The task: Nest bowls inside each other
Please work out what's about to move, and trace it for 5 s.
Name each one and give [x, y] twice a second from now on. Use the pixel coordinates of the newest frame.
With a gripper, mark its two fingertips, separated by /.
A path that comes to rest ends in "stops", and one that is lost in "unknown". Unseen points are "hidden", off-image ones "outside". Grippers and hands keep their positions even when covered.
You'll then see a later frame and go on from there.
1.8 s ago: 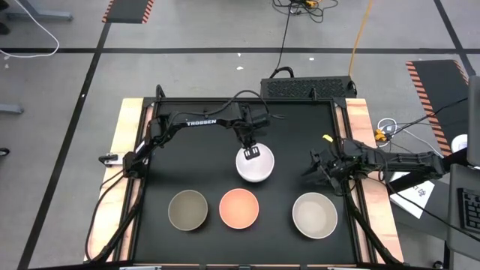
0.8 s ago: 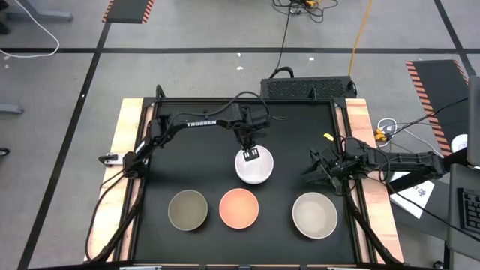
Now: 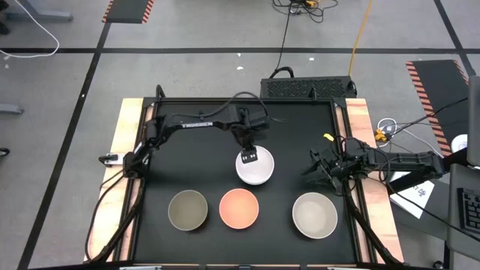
left gripper: [251, 156]/[248, 144] [234, 153]/[232, 140] [218, 149]/[215, 136] [201, 146]/[198, 132] [194, 149]/[191, 135] [189, 154]/[186, 140] [187, 158]/[186, 143] stops
right gripper: [301, 175]/[301, 173] [305, 180]/[303, 176] [309, 185]/[305, 179] [313, 190]/[307, 182] [312, 188]/[307, 178] [306, 178]/[304, 173] [306, 178]/[305, 176] [313, 192]/[310, 187] [317, 199]/[313, 192] [319, 198]/[315, 190] [322, 200]/[317, 190]

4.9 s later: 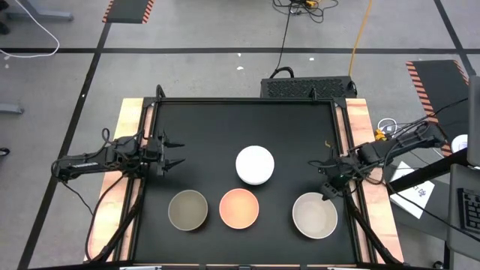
beige bowl: [315, 215] [315, 215] [316, 214] [309, 210] [300, 204] [293, 181] [298, 164] [277, 152] [271, 146] [259, 146] [259, 157]
right gripper: [322, 200]/[317, 190] [322, 198]/[318, 191] [323, 196]/[320, 192] [318, 192]/[316, 189] [311, 186]/[309, 182] [303, 163]/[302, 161] [308, 148]/[307, 146] [287, 137]/[286, 134] [280, 130]/[280, 127] [269, 129]/[270, 125] [265, 140]/[266, 137]

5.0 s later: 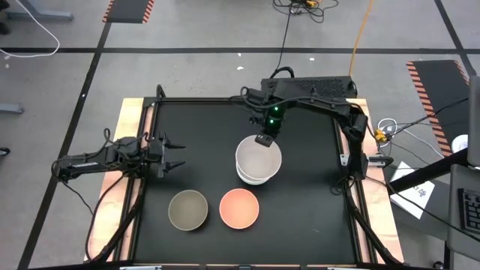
right gripper: [265, 140]/[266, 137] [263, 140]/[265, 137] [261, 144]/[262, 140] [261, 147]/[262, 143] [259, 147]/[261, 143] [258, 149]/[260, 141] [259, 149]/[261, 138] [266, 146]/[267, 135] [283, 146]/[283, 140] [299, 153]/[298, 151] [306, 158]/[306, 157]

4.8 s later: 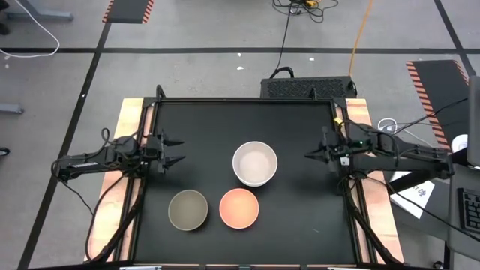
left gripper: [186, 157]/[185, 142] [186, 157]/[185, 143] [184, 154]/[183, 141] [179, 149]/[180, 137] [182, 157]/[183, 145] [184, 165]/[186, 154] [186, 173]/[188, 162] [182, 181]/[185, 171] [179, 188]/[182, 180] [180, 196]/[184, 186] [181, 199]/[186, 188]

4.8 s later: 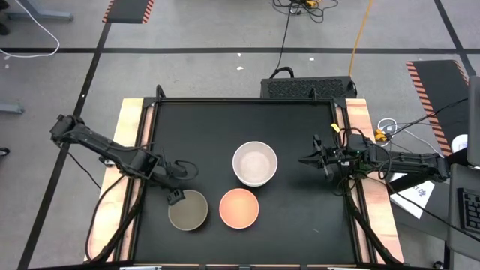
olive-gray bowl: [188, 210] [188, 210] [187, 209] [189, 208] [199, 204] [213, 188] [230, 168] [253, 154] [251, 157] [253, 164] [253, 166]
left gripper: [181, 198]/[186, 187] [181, 201]/[186, 190] [180, 197]/[183, 191] [182, 194]/[184, 190] [194, 188]/[196, 185] [212, 170]/[214, 168] [229, 150]/[229, 147] [249, 139]/[248, 135] [245, 143]/[245, 140] [248, 151]/[247, 146] [249, 154]/[248, 146]

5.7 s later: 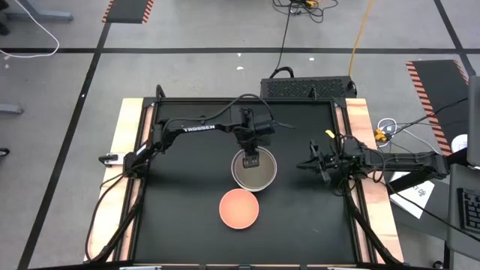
left gripper: [250, 157]/[248, 146] [251, 154]/[250, 140] [253, 147]/[253, 131] [223, 148]/[223, 136] [206, 157]/[206, 151] [200, 156]/[201, 152] stops

